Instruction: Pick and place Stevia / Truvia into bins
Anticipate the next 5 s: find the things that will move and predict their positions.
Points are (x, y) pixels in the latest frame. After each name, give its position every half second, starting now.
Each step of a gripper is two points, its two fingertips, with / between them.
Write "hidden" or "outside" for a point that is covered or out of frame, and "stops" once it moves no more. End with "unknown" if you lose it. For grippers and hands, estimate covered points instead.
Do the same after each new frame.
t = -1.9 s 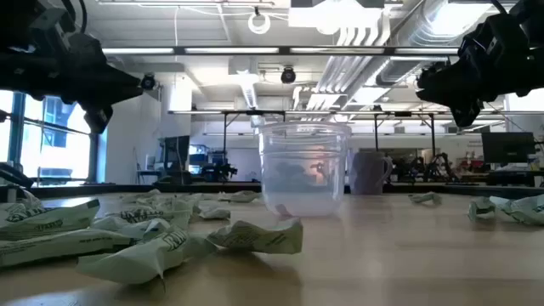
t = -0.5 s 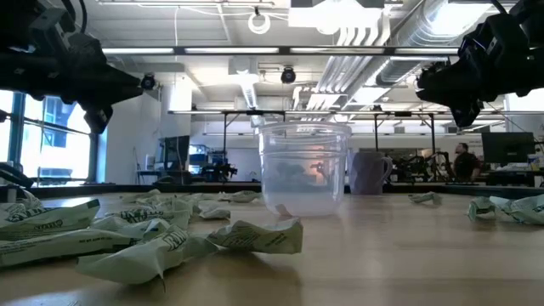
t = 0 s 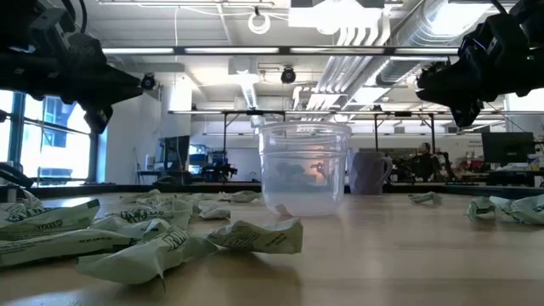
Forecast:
green sweetener packet: (425, 198) (425, 198) (425, 198) (425, 198) (425, 198) (425, 198) (425, 198) (425, 198) (425, 198) (415, 198) (363, 195)
robot's left gripper: (142, 92)/(139, 82) (142, 92)/(139, 82) (148, 95)/(148, 85) (147, 46)/(145, 34) (139, 27)/(135, 17) (147, 36)/(144, 25) (151, 49)/(149, 37) (152, 54)/(150, 43) (153, 70)/(152, 58) (152, 80)/(152, 70) (151, 90)/(152, 80)
robot's right gripper: (418, 85)/(416, 94) (418, 85)/(416, 93) (418, 85)/(416, 93) (418, 85)/(416, 94) (415, 49)/(414, 61) (413, 40)/(412, 52) (389, 50)/(389, 63) (411, 118)/(412, 120) (430, 179)/(415, 176) (434, 212)/(424, 209) (403, 201)/(403, 201)

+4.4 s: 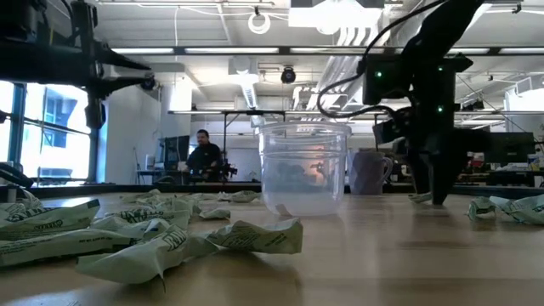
green sweetener packet: (425, 198) (374, 196) (322, 193) (284, 192) (300, 196) (309, 199) (309, 199) (309, 199) (309, 199) (312, 200) (314, 201)
green sweetener packet: (141, 196) (141, 196) (141, 196) (141, 196) (141, 196) (141, 196) (145, 194) (185, 157) (277, 95) (307, 152) (309, 196)
robot's left gripper: (152, 79)/(152, 68) (152, 88)/(152, 78) (149, 99)/(150, 89) (146, 114)/(147, 104) (136, 134)/(140, 125) (137, 183)/(152, 181) (133, 202)/(140, 203) (177, 166)/(178, 165) (294, 92)/(294, 91) (290, 145)/(290, 143) (287, 103)/(290, 98)
robot's right gripper: (432, 209)/(419, 203) (419, 211)/(419, 211) (314, 101)/(314, 101) (300, 126)/(294, 128) (346, 82)/(346, 76) (392, 121)/(391, 115) (405, 141)/(409, 135) (395, 134)/(404, 132) (400, 115)/(405, 112) (432, 146)/(426, 144) (483, 146)/(476, 151)

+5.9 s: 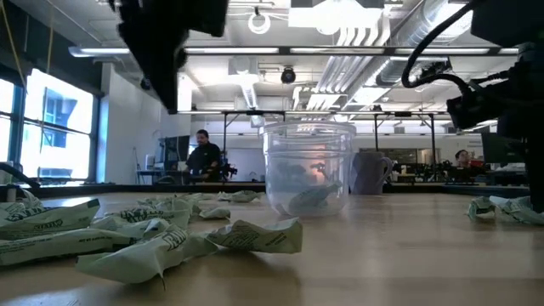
green sweetener packet: (529, 206) (446, 201) (363, 197) (313, 195) stops
green sweetener packet: (156, 203) (156, 203) (156, 203) (156, 203) (152, 202) (173, 153) (245, 92) (302, 135) (312, 180) stops
robot's left gripper: (173, 114)/(172, 110) (99, 107)/(102, 99) (103, 138)/(110, 133) (134, 174)/(161, 161) (135, 211)/(160, 209) (150, 195)/(150, 195) (289, 52)/(289, 51) (326, 107)/(335, 95) (183, 129)/(191, 131) (173, 185)/(184, 186) (168, 205)/(175, 207)
robot's right gripper: (538, 219)/(539, 216) (384, 102)/(385, 102) (310, 125)/(311, 130) (333, 100)/(342, 101) (354, 104)/(362, 97) (399, 51)/(413, 46) (408, 34)/(423, 34) (431, 61)/(441, 58) (431, 69)/(443, 66) (427, 75)/(440, 73) (418, 77)/(434, 76)

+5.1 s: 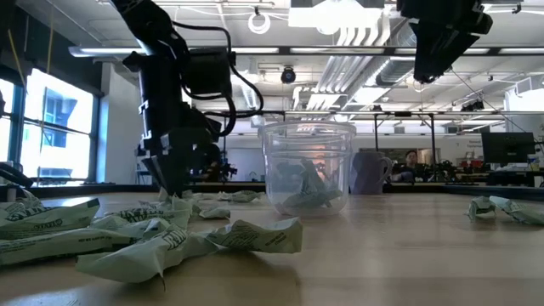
green sweetener packet: (175, 197) (228, 154) (281, 110) (298, 121) (301, 156) (304, 184) stops
green sweetener packet: hidden hidden hidden hidden hidden hidden hidden hidden (401, 126) (324, 149) (324, 181)
green sweetener packet: (518, 211) (518, 211) (518, 211) (518, 211) (518, 211) (518, 211) (518, 211) (513, 211) (505, 210) stops
green sweetener packet: (482, 208) (482, 208) (482, 208) (482, 208) (482, 208) (482, 208) (482, 208) (478, 208) (469, 207) stops
robot's left gripper: (170, 205)/(175, 206) (219, 127)/(219, 127) (292, 98)/(293, 97) (304, 121)/(312, 109) (262, 88)/(273, 52) (156, 64)/(160, 49) (146, 58)/(152, 47) (146, 58)/(151, 48) (118, 79)/(123, 75) (141, 123)/(150, 120) (182, 161)/(194, 158)
robot's right gripper: (417, 79)/(432, 77) (389, 70)/(407, 71) (444, 74)/(456, 74) (501, 86)/(494, 86) outside outside outside outside (358, 89)/(358, 89) (316, 103)/(317, 104) (350, 90)/(355, 91)

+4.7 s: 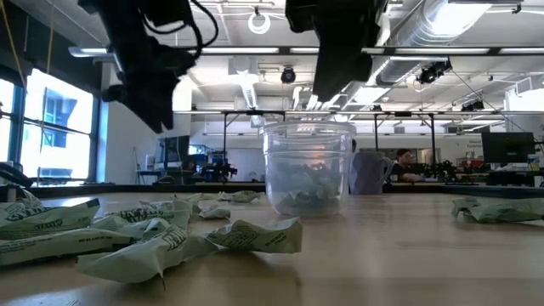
green sweetener packet: (201, 198) (201, 198) (201, 198) (213, 140) (285, 102) (305, 149) (306, 176) stops
green sweetener packet: hidden hidden hidden hidden hidden hidden hidden (452, 142) (308, 65) (290, 145) (282, 177)
robot's left gripper: (163, 133)/(174, 129) (185, 180)/(200, 179) (196, 200)/(209, 202) (201, 161)/(202, 161) (299, 90)/(299, 89) (268, 99)/(278, 84) (147, 88)/(141, 86) (27, 128)/(28, 125) outside outside outside
robot's right gripper: (317, 92)/(320, 100) (356, 93)/(362, 92) (363, 95)/(367, 92) (374, 64)/(381, 60) (395, 49)/(402, 48) (520, 77)/(499, 99) outside outside (311, 69)/(312, 71) (317, 95)/(328, 108) (349, 74)/(360, 83)

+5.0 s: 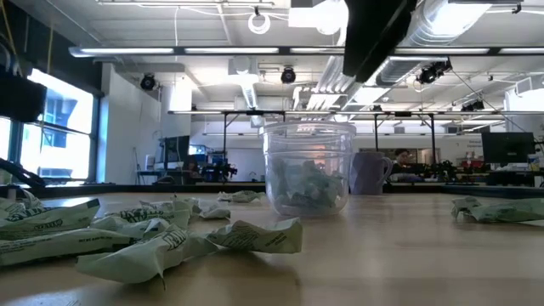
green sweetener packet: (23, 201) (44, 150) (259, 79) (277, 144) (285, 170) stops
green sweetener packet: (507, 211) (507, 211) (507, 211) (507, 211) (507, 211) (507, 211) (507, 211) (508, 211) (513, 212) (523, 209) (520, 158)
green sweetener packet: (469, 207) (469, 207) (469, 207) (469, 207) (469, 207) (469, 207) (469, 207) (470, 208) (475, 208) (487, 206) (499, 207)
robot's left gripper: outside (38, 144)/(38, 144) (263, 83)/(263, 82) (282, 106)/(287, 90) (214, 111)/(215, 108) (215, 120)/(217, 116) (214, 120)/(217, 117) (215, 120)/(217, 117) (213, 121)/(216, 117) (213, 121)/(216, 117) (207, 123)/(209, 120)
robot's right gripper: (349, 74)/(360, 83) (420, 66)/(416, 69) (518, 85)/(502, 82) outside outside outside/(527, 211) (533, 220)/(497, 210) (528, 180)/(490, 182) outside/(502, 211) (542, 212)/(532, 211) (486, 117)/(485, 117)

